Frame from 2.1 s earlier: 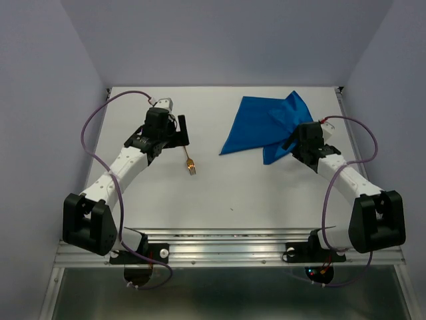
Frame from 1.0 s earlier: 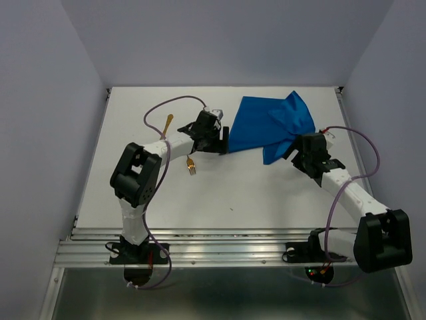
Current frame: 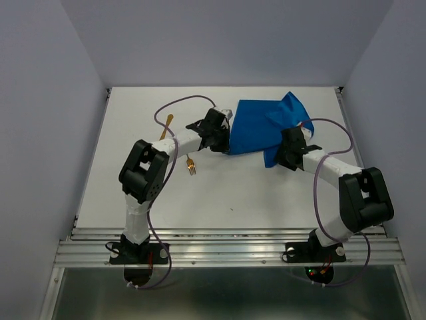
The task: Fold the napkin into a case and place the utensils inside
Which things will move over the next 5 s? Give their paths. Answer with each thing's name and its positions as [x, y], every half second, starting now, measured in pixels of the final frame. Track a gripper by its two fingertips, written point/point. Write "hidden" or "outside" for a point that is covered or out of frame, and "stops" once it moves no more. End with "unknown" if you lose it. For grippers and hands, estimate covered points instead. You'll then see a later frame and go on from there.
blue cloth napkin: [269, 127] [268, 127] [251, 112] [246, 133] [246, 155] [249, 153] [252, 151] [255, 144] [256, 141] stops
robot's left gripper: [230, 151]/[230, 151] [232, 147]/[232, 147] [202, 88]/[202, 88] [199, 168]/[199, 168] [197, 175]/[207, 173] [207, 174]/[210, 174] [217, 166]/[219, 166] [215, 140]/[219, 139] [197, 161]/[206, 160] [202, 168]/[210, 167] [197, 165]/[207, 164]
robot's right gripper: [277, 160]/[286, 164] [279, 163]/[279, 163] [318, 103]/[318, 103] [307, 169]/[307, 169] [304, 173]/[311, 179] [307, 170]/[312, 173] [296, 182]/[299, 184] [291, 160]/[294, 162] [297, 161]/[302, 165] [296, 166]/[301, 169] [296, 166]/[301, 170]

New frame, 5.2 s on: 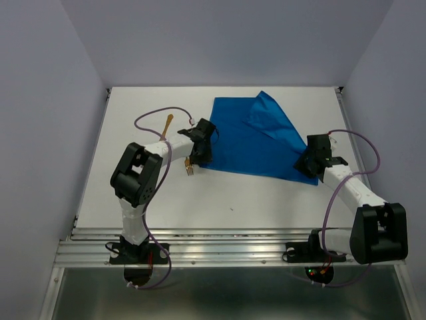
blue cloth napkin: [256, 140] [256, 140] [253, 140] [251, 141] [251, 140] [251, 140] [251, 140] [248, 141] stops
robot's left gripper: [199, 163]/[207, 162] [205, 161]/[205, 161] [200, 155]/[200, 155] [198, 155]/[198, 155] [198, 155]/[198, 155] [198, 155]/[198, 155] [198, 155]/[198, 155] [193, 154]/[193, 154] stops
robot's right gripper: [296, 166]/[301, 170] [297, 166]/[306, 173] [302, 176]/[311, 183] [299, 182]/[308, 189] [300, 184]/[306, 189] [303, 185]/[303, 185] [297, 179]/[309, 189] [297, 183]/[308, 192] [296, 183]/[304, 188] [293, 182]/[301, 188] [291, 182]/[294, 184]

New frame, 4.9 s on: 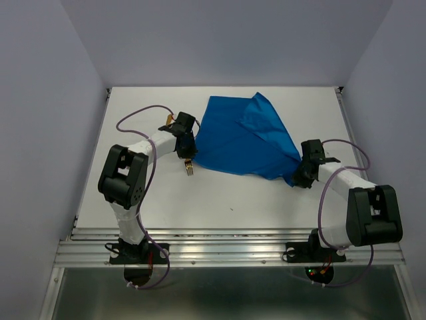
blue cloth napkin: [246, 139] [247, 140] [247, 140] [247, 140] [247, 140] [247, 133] [243, 116] [237, 115] [240, 134] [261, 107] [272, 120]
robot's left gripper: [193, 157]/[193, 157] [194, 157]/[194, 157] [195, 157]/[195, 157] [195, 157]/[195, 157] [195, 157]/[195, 157] [196, 154]/[196, 154] [196, 83]/[196, 83] [177, 57]/[177, 57] [187, 77]/[187, 77] [169, 59]/[169, 59] [169, 64]/[169, 64]
robot's right gripper: [291, 182]/[294, 184] [292, 180]/[301, 186] [292, 181]/[303, 188] [295, 182]/[300, 185] [301, 183]/[303, 184] [303, 179]/[303, 179] [322, 109]/[322, 109] [343, 92]/[343, 92] [329, 113]/[329, 113] [379, 78]/[379, 78] [405, 84]/[405, 84]

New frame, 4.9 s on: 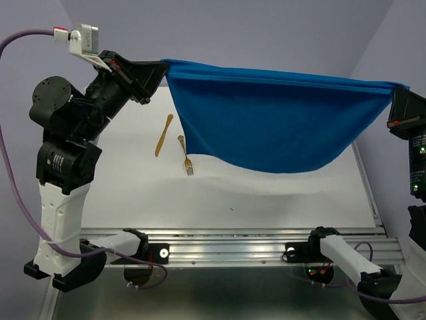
blue cloth napkin: [273, 115] [264, 149] [256, 168] [251, 150] [250, 145] [248, 150] [249, 156] [249, 159] [249, 162] stops
robot's left gripper: [165, 61]/[165, 61] [195, 88]/[195, 88] [200, 116]/[200, 116] [197, 95]/[197, 95] [198, 107]/[198, 107] [194, 119]/[194, 119] [197, 151]/[197, 151] [197, 155]/[197, 155] [193, 159]/[193, 159] [191, 166]/[191, 166] [190, 160]/[190, 160]
robot's right gripper: [405, 83]/[405, 83] [353, 95]/[353, 95] [308, 118]/[308, 118] [300, 100]/[300, 100] [303, 110]/[303, 110] [308, 125]/[308, 125] [305, 161]/[305, 161] [306, 164]/[306, 164] [303, 178]/[303, 178] [303, 184]/[303, 184] [307, 177]/[307, 177]

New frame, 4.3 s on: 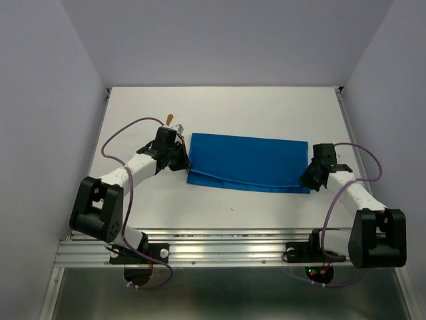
robot's left gripper: [191, 166]/[191, 166] [190, 161]/[190, 161] [189, 170]/[189, 170] [190, 170]/[190, 170] [191, 170]/[191, 170] [193, 177]/[193, 177] [186, 178]/[196, 175] [200, 163]/[210, 162] [204, 170]/[213, 169] [194, 166]/[201, 163] [193, 167]/[201, 165]
robot's right gripper: [302, 184]/[302, 184] [307, 173]/[307, 173] [302, 195]/[302, 195] [304, 193]/[304, 193] [307, 188]/[307, 188] [307, 193]/[307, 193] [304, 182]/[315, 196] [305, 179]/[319, 190] [305, 181]/[312, 187] [297, 179]/[304, 184] [296, 175]/[306, 181]

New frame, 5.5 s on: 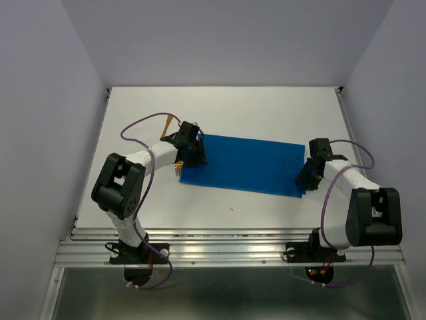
blue cloth napkin: [244, 165] [242, 165] [247, 163] [250, 163] [250, 164] [252, 165] [260, 165] [249, 165] [239, 164] [231, 164] [231, 164]
gold fork: [179, 157] [179, 157] [179, 157] [179, 157] [179, 157] [179, 157] [179, 157] [176, 156] [173, 156] stops
robot's right gripper: [297, 185]/[302, 188] [299, 187]/[299, 187] [307, 175]/[307, 175] [307, 175]/[320, 182] [309, 176]/[312, 178] [310, 181]/[310, 181] [314, 171]/[324, 177] [311, 172]/[322, 178] [284, 171]/[295, 177] [283, 176]/[296, 182] [284, 178]/[290, 180]

